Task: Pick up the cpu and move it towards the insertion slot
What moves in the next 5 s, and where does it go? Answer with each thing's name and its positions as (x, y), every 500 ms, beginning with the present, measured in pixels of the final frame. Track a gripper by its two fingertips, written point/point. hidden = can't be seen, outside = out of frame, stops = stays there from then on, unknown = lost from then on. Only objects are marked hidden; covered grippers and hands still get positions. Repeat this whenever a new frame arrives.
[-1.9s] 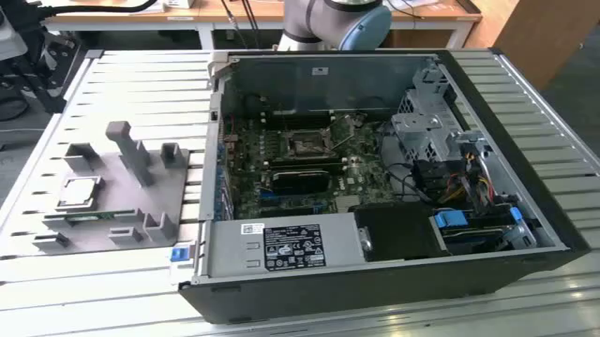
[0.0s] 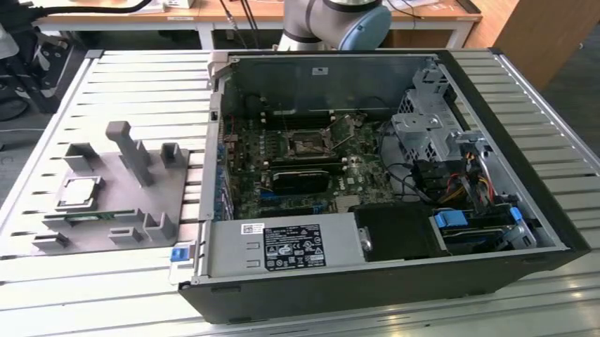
black robot gripper: (51, 111)/(58, 110) (47, 115)/(55, 113) (44, 118)/(52, 116) (43, 122)/(51, 121) (43, 127)/(50, 126) (42, 132)/(50, 131) (44, 136)/(51, 135) (44, 140)/(54, 139) (43, 145)/(58, 144) (37, 149)/(68, 147) (33, 153)/(75, 150)

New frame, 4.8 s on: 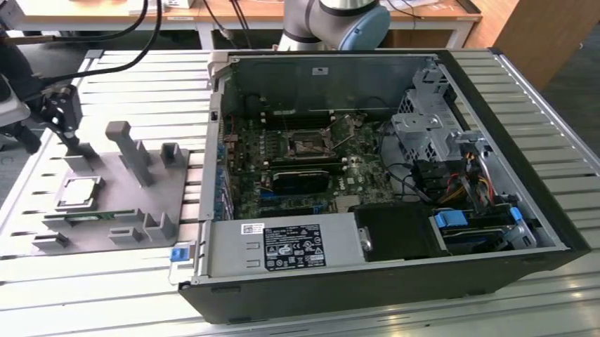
black robot gripper: (33, 152)/(74, 148) (33, 156)/(76, 152) (32, 160)/(79, 156) (32, 164)/(81, 160) (33, 168)/(83, 165) (36, 172)/(85, 169) (39, 175)/(87, 172) (42, 178)/(89, 175) (43, 181)/(91, 177) (44, 183)/(92, 179) (45, 185)/(93, 181)

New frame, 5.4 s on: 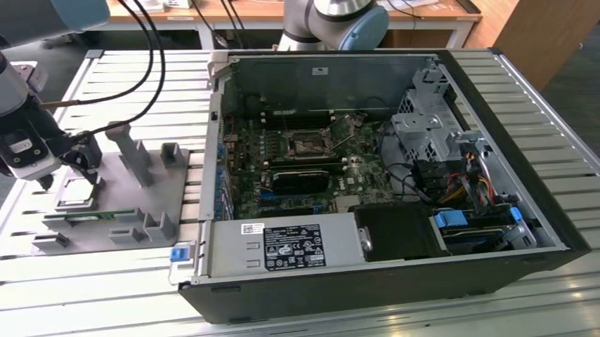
black robot gripper: (47, 187)/(94, 183) (49, 189)/(95, 184) (50, 191)/(96, 186) (52, 192)/(97, 188) (53, 193)/(98, 189) (54, 195)/(98, 190) (55, 196)/(98, 191) stops

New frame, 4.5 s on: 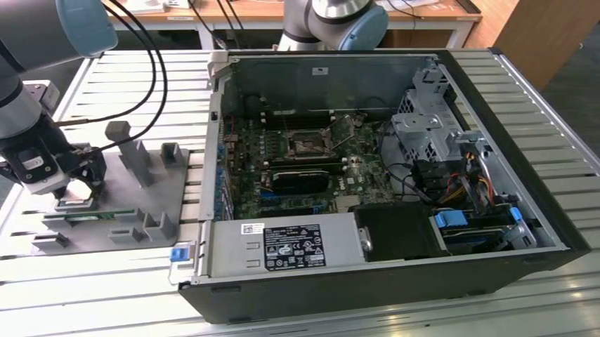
silver square CPU: (78, 192) (78, 192) (78, 192) (77, 192) (77, 192) (77, 192) (77, 192) (76, 191) (74, 188) (72, 185) (70, 182)
black robot gripper: (59, 198)/(97, 194) (59, 197)/(97, 193) (58, 197)/(96, 193) (58, 197)/(95, 193) (59, 197)/(95, 193) (59, 197)/(95, 193) (59, 196)/(94, 193) (59, 196)/(94, 192) (58, 194)/(92, 190) (56, 191)/(90, 187) (54, 188)/(87, 185)

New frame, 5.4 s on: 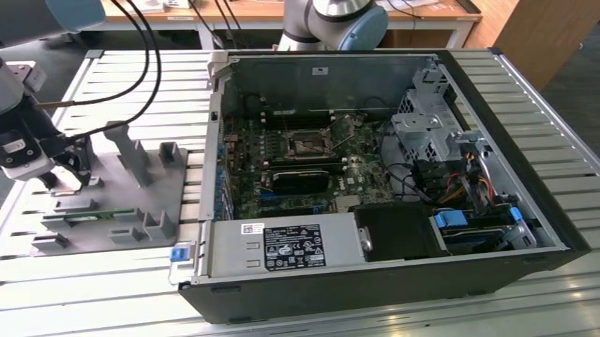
silver square CPU: (67, 180) (65, 177) (64, 175) (62, 173) stops
black robot gripper: (52, 186)/(85, 183) (50, 184)/(83, 181) (48, 183)/(82, 179) (47, 182)/(81, 178) (46, 181)/(80, 177) stops

